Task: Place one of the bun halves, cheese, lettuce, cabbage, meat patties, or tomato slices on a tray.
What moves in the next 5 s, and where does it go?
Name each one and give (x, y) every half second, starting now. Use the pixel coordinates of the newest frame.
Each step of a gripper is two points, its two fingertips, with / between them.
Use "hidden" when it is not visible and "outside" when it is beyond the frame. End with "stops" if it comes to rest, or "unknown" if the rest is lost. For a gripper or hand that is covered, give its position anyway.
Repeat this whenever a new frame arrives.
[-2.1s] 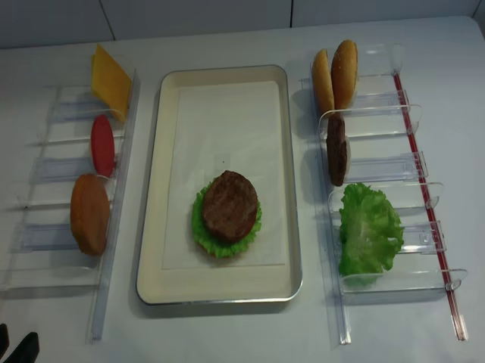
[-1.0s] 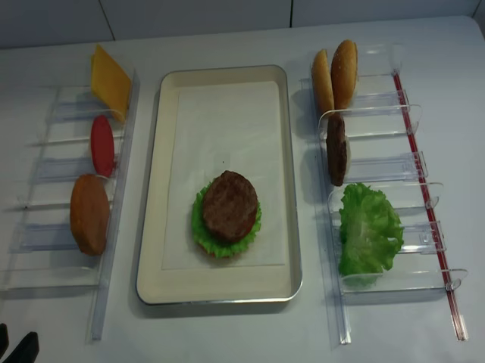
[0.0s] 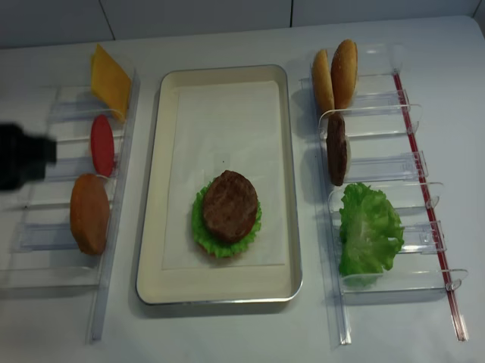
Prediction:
black gripper: (53, 141)/(55, 157) (82, 69)/(64, 75) (102, 69)/(83, 72) (107, 75)/(89, 78) (107, 82)/(95, 82) (105, 80)/(92, 81) (103, 76)/(92, 76) (104, 74)/(92, 75) (100, 72)/(87, 73) (103, 61)/(91, 62) (105, 64)/(93, 66)

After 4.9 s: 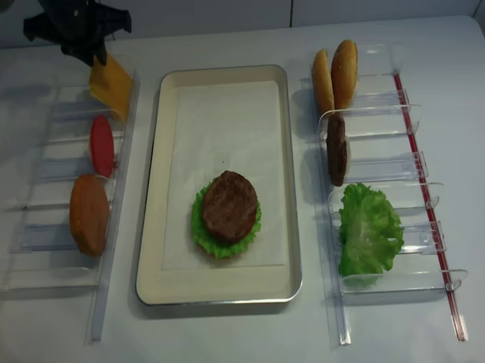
orange cheese slice: (111, 84) (111, 84) (111, 85) (111, 85) (111, 85) (112, 87) (115, 85) (113, 87) (114, 86) (113, 64) (115, 17)
black gripper: (105, 64)/(92, 66) (105, 64)/(93, 65) (105, 68)/(93, 70) (102, 68)/(90, 70) (102, 69)/(94, 71) (104, 71)/(97, 72) (108, 69)/(100, 71) (110, 72)/(91, 74) (107, 74)/(97, 75) (106, 46)/(101, 49) (105, 0)/(101, 1)

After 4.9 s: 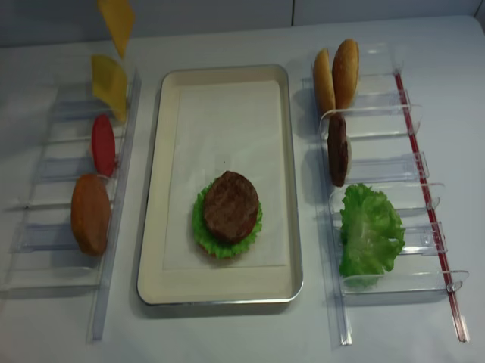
orange cheese slice: (116, 15) (111, 25) (178, 139) (214, 165) (232, 168) (236, 179) (232, 189) (232, 193) (231, 196) (231, 200) (230, 201)
black gripper: (106, 0)/(102, 0) (101, 0)/(98, 3) (161, 114)/(159, 127) (197, 147)/(197, 162) (217, 150)/(218, 164) (217, 162)/(219, 176) (211, 174)/(211, 186) (210, 179)/(210, 191) (209, 184)/(209, 196) (208, 189)/(209, 201) (213, 184)/(214, 198)

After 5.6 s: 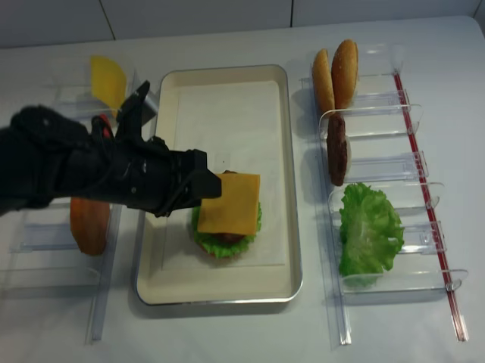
black gripper: (219, 179)/(220, 195) (179, 145)/(171, 179) (113, 128)/(99, 147) (59, 209)/(58, 231) (10, 296)/(41, 304) (4, 310)/(37, 317) (2, 319)/(33, 325) (0, 327)/(29, 333) (0, 324)/(21, 329) stops

